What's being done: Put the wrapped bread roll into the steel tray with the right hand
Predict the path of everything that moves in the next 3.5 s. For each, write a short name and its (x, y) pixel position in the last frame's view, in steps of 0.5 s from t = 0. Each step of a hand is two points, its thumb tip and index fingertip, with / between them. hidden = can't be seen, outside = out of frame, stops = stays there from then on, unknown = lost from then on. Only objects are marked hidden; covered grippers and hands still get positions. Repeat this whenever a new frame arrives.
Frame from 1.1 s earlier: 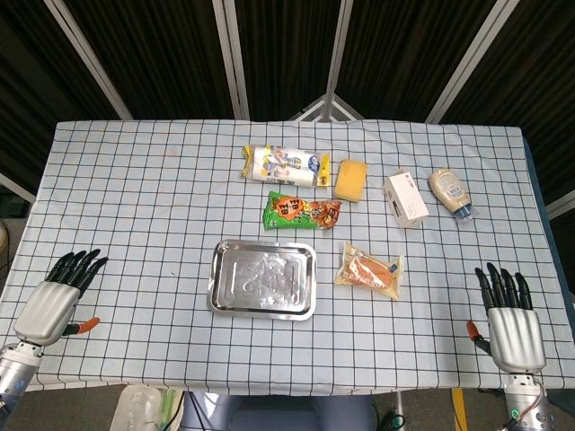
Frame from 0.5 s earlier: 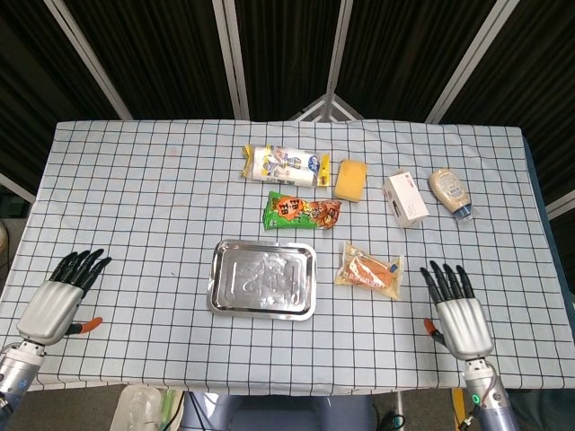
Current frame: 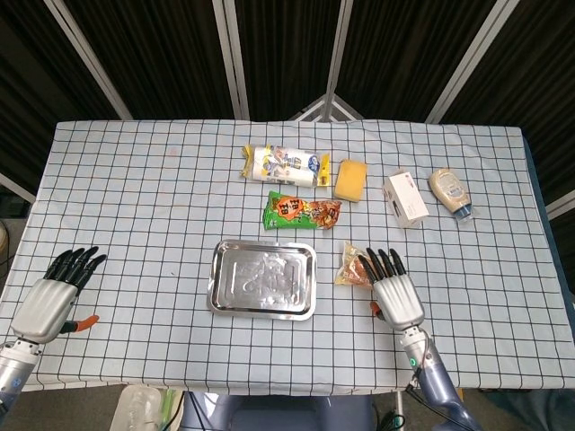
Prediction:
wrapped bread roll: (369, 272) (369, 272) (364, 279) (326, 277) (293, 277) (271, 281) stops
right robot hand: (373, 303)/(359, 256) (367, 290)/(357, 244) (364, 291)/(354, 258) (326, 287)/(314, 256) (289, 286)/(274, 248) (259, 288)/(242, 242) (311, 288)/(295, 236) (425, 321)/(428, 268)

